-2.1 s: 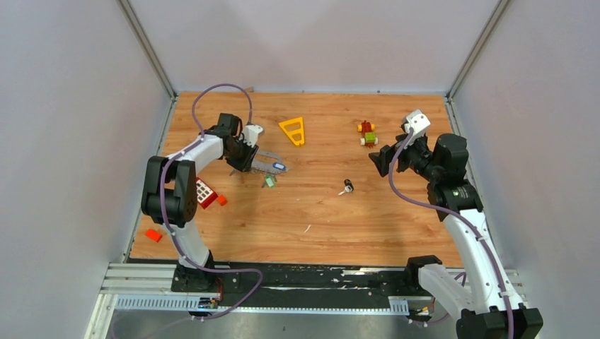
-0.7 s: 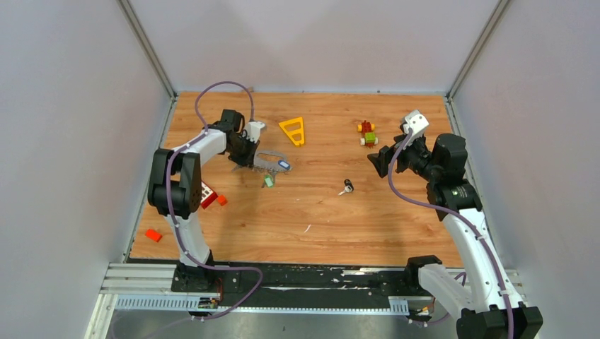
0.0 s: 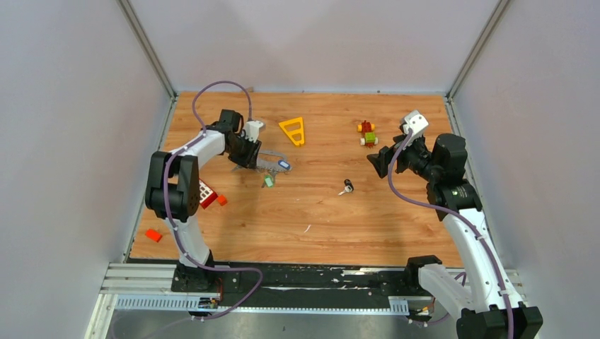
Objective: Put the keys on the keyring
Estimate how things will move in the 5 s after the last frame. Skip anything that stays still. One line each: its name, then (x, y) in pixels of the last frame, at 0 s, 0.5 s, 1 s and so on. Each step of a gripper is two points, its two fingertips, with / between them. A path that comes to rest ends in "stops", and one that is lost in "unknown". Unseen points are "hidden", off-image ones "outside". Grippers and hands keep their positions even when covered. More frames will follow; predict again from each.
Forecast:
large metal keyring with blue and green tagged keys: (271, 164) (272, 164) (273, 164) (274, 163) (274, 162) (275, 162) (276, 162) (281, 163) (288, 166) (306, 185) (304, 193)
left gripper: (251, 169)/(257, 166) (251, 169)/(257, 166) (252, 169)/(258, 166) (254, 167)/(259, 164) (256, 166)/(260, 163) (257, 165)/(261, 162) (258, 164)/(261, 161) (265, 161)/(267, 158) (275, 159)/(276, 156) (295, 172)/(297, 170) (300, 180)/(302, 177)
right gripper: (382, 178)/(367, 155) (382, 179)/(367, 156) (382, 179)/(367, 157) (382, 179)/(367, 157) (382, 180)/(367, 157) (382, 180)/(366, 158) (382, 180)/(366, 158) (364, 175)/(363, 151) (340, 169)/(355, 145) (312, 176)/(316, 161) (308, 178)/(311, 164)

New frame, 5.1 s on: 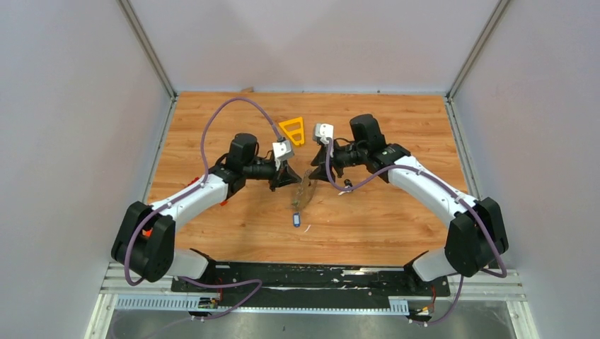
right gripper: (308, 178)/(311, 164) (308, 189)/(309, 179) (307, 193)/(307, 183) (307, 191)/(306, 184) (305, 190)/(305, 184) (305, 191)/(305, 185) (305, 190)/(306, 186) (305, 191)/(306, 186) (305, 190)/(306, 186) stops

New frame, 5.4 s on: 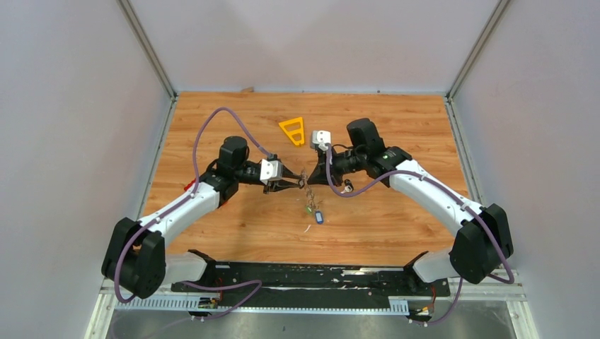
large metal keyring with blue and green tagged keys: (309, 197) (306, 198) (308, 197) (306, 200) (302, 203) (298, 206) (303, 206) (304, 205) (304, 206) (306, 202) (307, 196)

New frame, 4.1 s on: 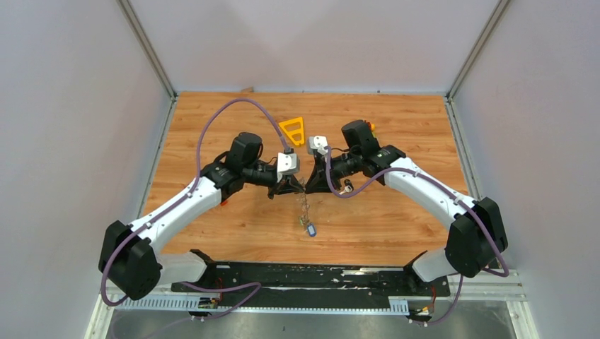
large metal keyring with blue and green tagged keys: (305, 206) (306, 200) (307, 194) (304, 196) (303, 196) (305, 191) (305, 196) (302, 205) stops
right gripper: (306, 193)/(306, 189) (306, 188)/(306, 185) (306, 183)/(306, 180) (305, 183)/(305, 180) (304, 183)/(305, 178) (306, 184)/(307, 175) (307, 186)/(307, 178) (307, 191)/(307, 185) (310, 194)/(309, 188) (311, 198)/(310, 191) (310, 202)/(309, 195)

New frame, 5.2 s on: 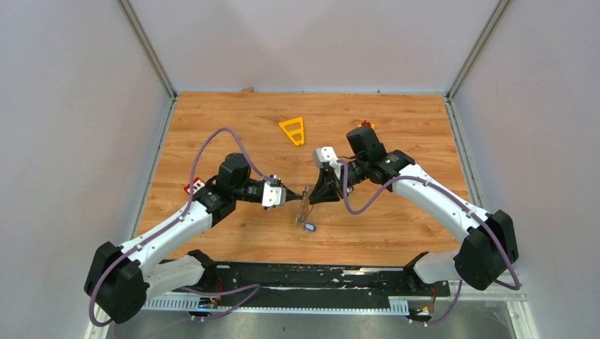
left gripper: (304, 199)/(304, 196) (304, 198)/(304, 195) (305, 199)/(305, 196) (304, 199)/(304, 196) (303, 198)/(303, 195) (303, 198)/(303, 194) (303, 198)/(303, 194) (304, 197)/(304, 194) (303, 195)/(303, 191) (302, 191)/(302, 185) (301, 188)/(302, 180)
right gripper: (309, 204)/(308, 198) (309, 203)/(308, 197) (307, 203)/(306, 196) (307, 204)/(306, 196) (307, 205)/(306, 196) (308, 205)/(307, 196) (308, 204)/(307, 194) (307, 201)/(306, 193) (306, 198)/(306, 191) (306, 192)/(306, 187) (305, 188)/(305, 184)

